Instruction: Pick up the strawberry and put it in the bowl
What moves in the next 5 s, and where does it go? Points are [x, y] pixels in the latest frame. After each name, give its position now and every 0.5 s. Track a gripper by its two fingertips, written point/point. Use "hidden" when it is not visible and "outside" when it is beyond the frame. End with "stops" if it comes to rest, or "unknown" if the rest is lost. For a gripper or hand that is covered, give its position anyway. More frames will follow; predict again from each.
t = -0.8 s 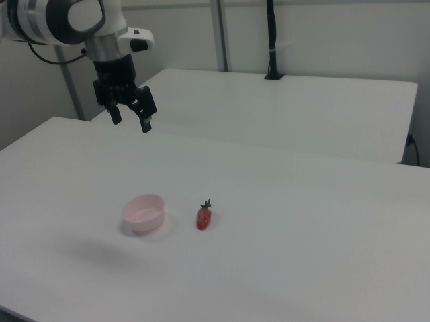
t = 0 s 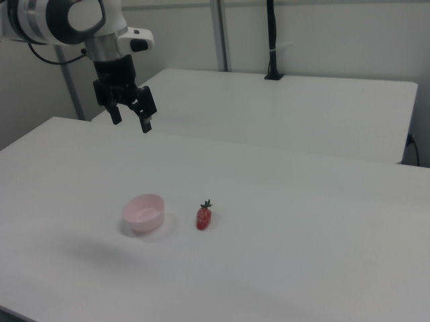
red strawberry: [204, 217] [204, 217] [204, 217] [204, 217] [204, 217] [204, 217] [188, 211] [168, 205] [147, 198] [143, 203] [144, 211]
gripper: [147, 130]/[120, 123] [155, 131]/[124, 127] [180, 153]/[146, 156] [212, 192]/[179, 193] [222, 211]/[192, 210] [218, 223]/[193, 221] [210, 219]/[199, 217] [189, 202]/[177, 201] [157, 199]/[145, 197] [146, 205]/[133, 202] [150, 180]/[125, 174]

